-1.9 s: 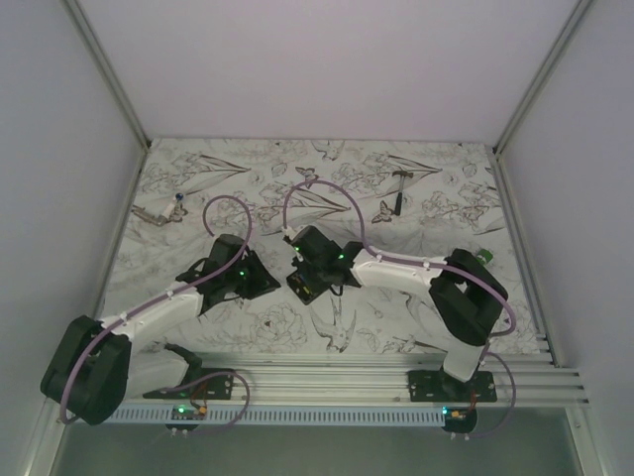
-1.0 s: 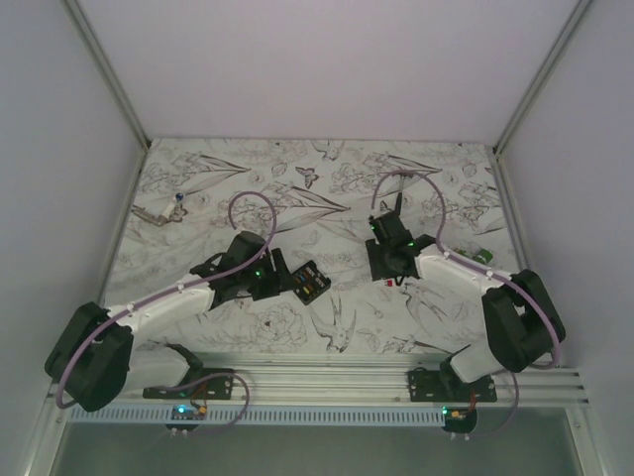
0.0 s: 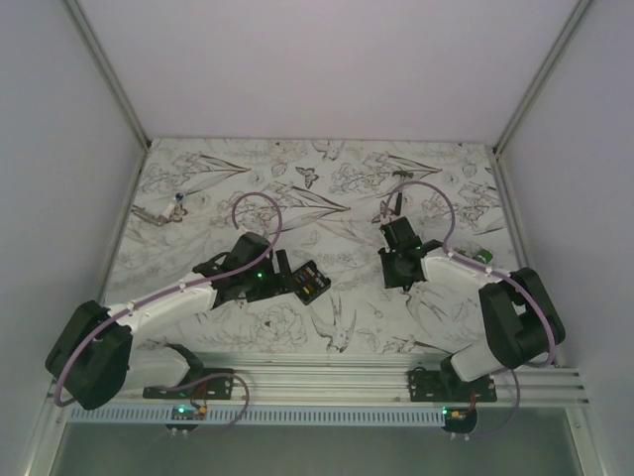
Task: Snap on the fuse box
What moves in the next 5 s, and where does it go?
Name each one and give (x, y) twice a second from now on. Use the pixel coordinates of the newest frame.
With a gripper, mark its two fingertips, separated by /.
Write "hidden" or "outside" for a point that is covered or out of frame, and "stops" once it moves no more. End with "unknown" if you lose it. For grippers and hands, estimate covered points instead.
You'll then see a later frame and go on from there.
robot's left gripper: (272, 294)/(297, 287) (272, 294)/(299, 287) (272, 293)/(300, 286) (274, 292)/(302, 284) (268, 293)/(297, 284) (268, 293)/(297, 283) (268, 293)/(297, 283) (268, 293)/(297, 283) (268, 294)/(298, 284) (276, 292)/(302, 282) (300, 275)/(314, 268)
robot's right gripper: (387, 285)/(392, 284) (370, 286)/(373, 285) (354, 294)/(356, 292) (348, 294)/(355, 289) (339, 287)/(350, 280) (341, 290)/(355, 282) (349, 296)/(366, 287) (350, 299)/(360, 293) (352, 297)/(357, 294) (347, 290)/(352, 287) (331, 282)/(335, 279)

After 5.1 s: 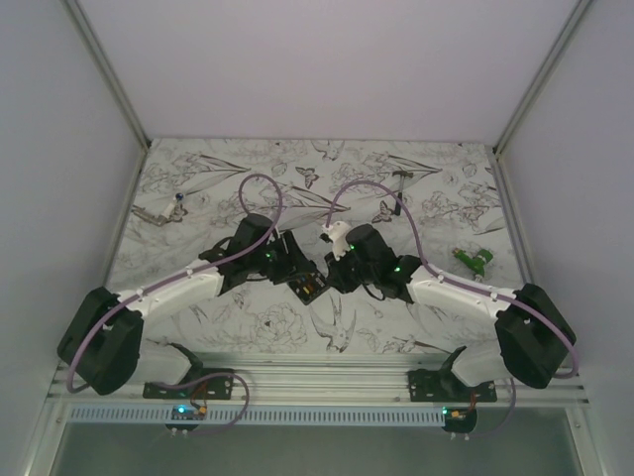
small red fuse: hidden hidden hidden hidden (301, 259) (303, 250) (301, 244) (301, 243) (301, 243) (300, 245) (302, 249)
robot's left gripper: (303, 275)/(315, 269) (310, 274)/(318, 271) (313, 274)/(317, 272) (313, 271)/(313, 271) (298, 253)/(298, 253) (302, 245)/(303, 245) (296, 237)/(296, 237) (297, 237)/(297, 237) (298, 238)/(298, 238) (297, 240)/(297, 240) (294, 247)/(298, 244)
robot's right gripper: (328, 281)/(332, 277) (319, 279)/(323, 275) (315, 278)/(319, 274) (311, 276)/(316, 272) (308, 260)/(316, 255) (305, 244)/(308, 241) (304, 246)/(305, 244) stops

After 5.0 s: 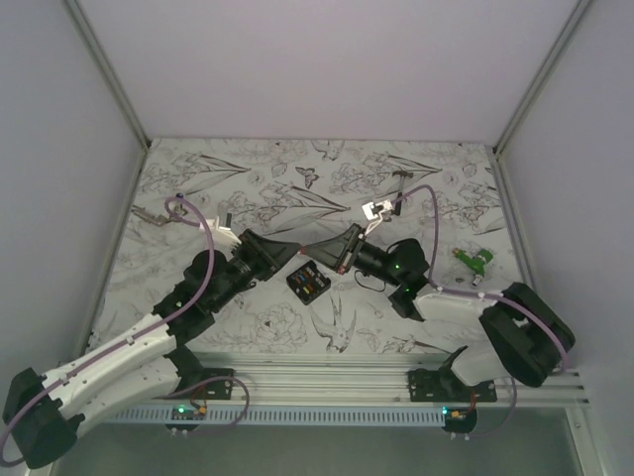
small red fuse: (301, 249) (315, 257) hidden hidden hidden hidden hidden hidden hidden hidden hidden
robot's left gripper: (294, 246)/(298, 243) (267, 262)/(279, 254) (261, 283)/(283, 269) (255, 290)/(277, 272) (252, 291)/(273, 270) stops
robot's right gripper: (304, 248)/(304, 248) (316, 255)/(316, 255) (318, 277)/(318, 276) (315, 281)/(315, 281) (313, 282)/(314, 282) (315, 283)/(315, 283) (313, 283)/(313, 283) (316, 283)/(316, 283) stops

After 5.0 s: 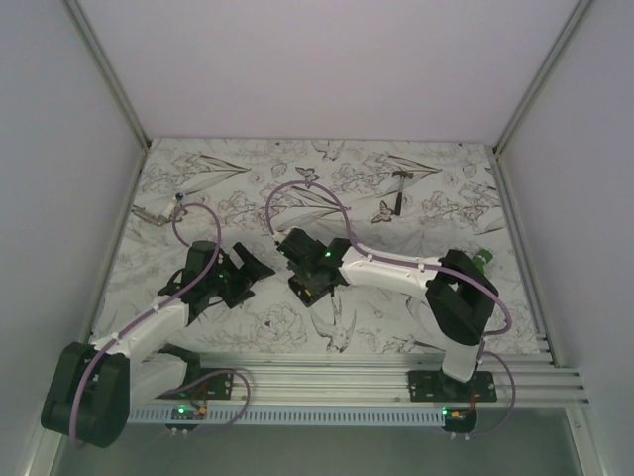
robot's left gripper: (253, 292)/(272, 271) (254, 292)/(273, 271) (254, 292)/(273, 271) (254, 292)/(273, 271) (254, 294)/(274, 274) (256, 295)/(276, 274) (259, 294)/(279, 274) (265, 294)/(286, 275) (275, 292)/(294, 277) (282, 291)/(296, 281) (288, 290)/(298, 283)

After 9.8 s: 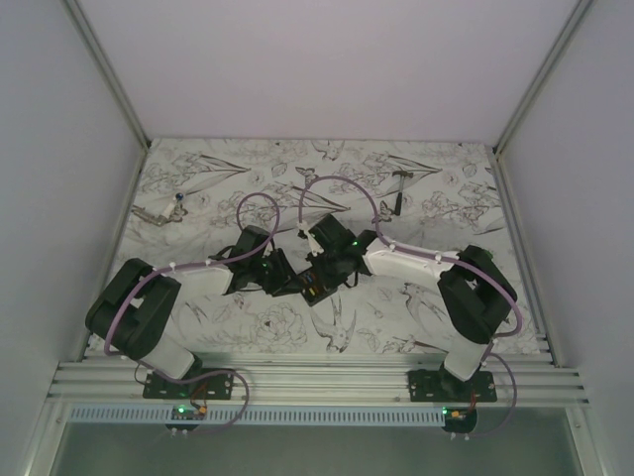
black fuse box: (316, 285) (313, 282) (312, 281) (312, 281) (310, 279) (306, 275) stops
small red fuse: hidden hidden hidden (321, 279) (319, 276) (313, 270) stops
robot's left gripper: (299, 290)/(305, 286) (297, 289)/(303, 285) (295, 287)/(303, 282) (283, 271)/(297, 264) (292, 270)/(306, 263) (290, 282)/(305, 275) (277, 284)/(297, 274) (261, 281)/(287, 268) (259, 279)/(286, 265) (257, 282)/(284, 269) (259, 287)/(285, 274)
robot's right gripper: (322, 288)/(322, 288) (319, 285)/(319, 285) (318, 278)/(324, 273) (342, 286)/(366, 277) (335, 291)/(356, 286) (323, 278)/(340, 274) (355, 252)/(386, 248) (422, 217)/(453, 224) (429, 217)/(458, 226) (397, 234)/(425, 235) (371, 255)/(401, 247)

